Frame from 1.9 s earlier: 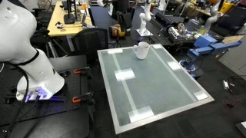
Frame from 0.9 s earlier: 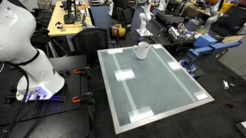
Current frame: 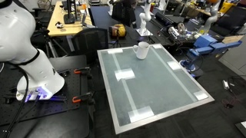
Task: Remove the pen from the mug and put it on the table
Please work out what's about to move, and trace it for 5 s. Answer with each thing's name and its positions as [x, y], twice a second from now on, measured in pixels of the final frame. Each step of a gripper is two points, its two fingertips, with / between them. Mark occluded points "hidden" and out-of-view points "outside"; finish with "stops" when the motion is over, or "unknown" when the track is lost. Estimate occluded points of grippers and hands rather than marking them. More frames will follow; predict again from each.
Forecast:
gripper: [136, 27]/[134, 23] [137, 29]/[137, 25] [138, 29]/[138, 25] [134, 29]/[137, 26] [135, 31]/[140, 26] [136, 34]/[142, 28] [137, 35]/[142, 30] [136, 36]/[143, 32] [135, 37]/[142, 32] stops

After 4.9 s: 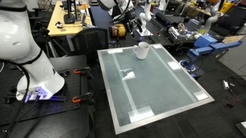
gripper: [134, 36]/[141, 32] [132, 36]/[139, 32] [136, 37]/[143, 32] [140, 39]/[144, 36] [141, 40]/[145, 37] [142, 42]/[145, 40] [142, 43]/[145, 42] [142, 45]/[145, 43] [142, 46]/[146, 44] [143, 48]/[146, 46] [143, 48]/[147, 46]

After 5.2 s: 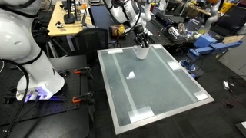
black pen: [143, 52] [143, 52] [143, 52] [143, 51] [143, 50] [143, 46] [143, 42] [144, 37] [143, 34] [142, 36] [140, 39]
gripper: [143, 48]/[147, 46] [144, 48]/[147, 47] [145, 49]/[148, 47] [146, 48]/[147, 48] [146, 47]/[147, 46] [145, 42]/[146, 42] [146, 36]/[147, 36] [147, 29]/[148, 29] [145, 26]/[146, 26] [143, 30]/[144, 29] [142, 32]/[143, 31]

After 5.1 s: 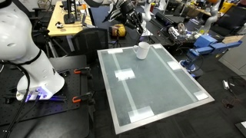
black pen: [140, 39] [140, 41] [140, 42] [139, 43] [135, 47] [131, 52] [128, 56] [126, 59] [126, 62] [128, 63] [128, 64]
gripper: [142, 32]/[143, 31] [143, 35]/[144, 34] [146, 35]/[147, 34] [143, 39]/[144, 37] [139, 42]/[140, 41] [138, 48]/[138, 47] [133, 56]/[134, 55] [130, 61]/[131, 60] [131, 64]/[132, 63] [130, 66]/[132, 64] [130, 66]/[136, 60]

